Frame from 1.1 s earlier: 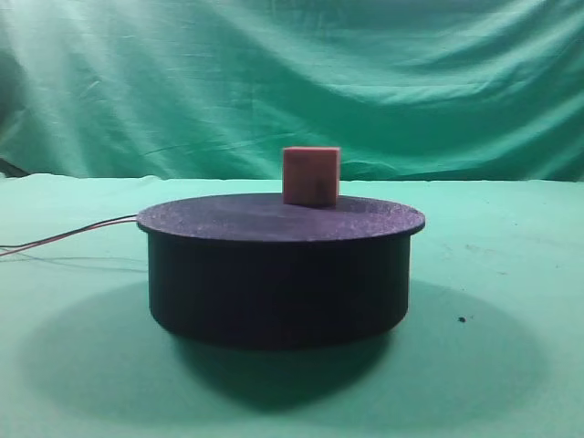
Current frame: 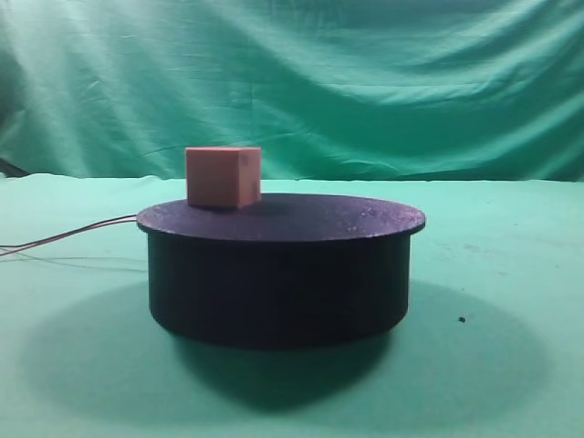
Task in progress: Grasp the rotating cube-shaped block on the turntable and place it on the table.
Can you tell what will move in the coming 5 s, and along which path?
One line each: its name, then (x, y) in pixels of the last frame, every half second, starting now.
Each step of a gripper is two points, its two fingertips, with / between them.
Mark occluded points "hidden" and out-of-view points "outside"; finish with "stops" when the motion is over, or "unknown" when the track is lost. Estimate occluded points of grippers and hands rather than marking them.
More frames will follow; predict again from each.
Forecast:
pink cube block: (224, 177) (206, 182) (217, 187) (269, 190) (324, 189) (377, 190) (439, 200) (501, 210) (497, 255) stops
black robot gripper: outside outside outside outside (396, 67)/(475, 92) (323, 93)/(458, 130) (399, 142)/(504, 164) (475, 190)/(549, 198) (475, 184)/(579, 186) outside outside

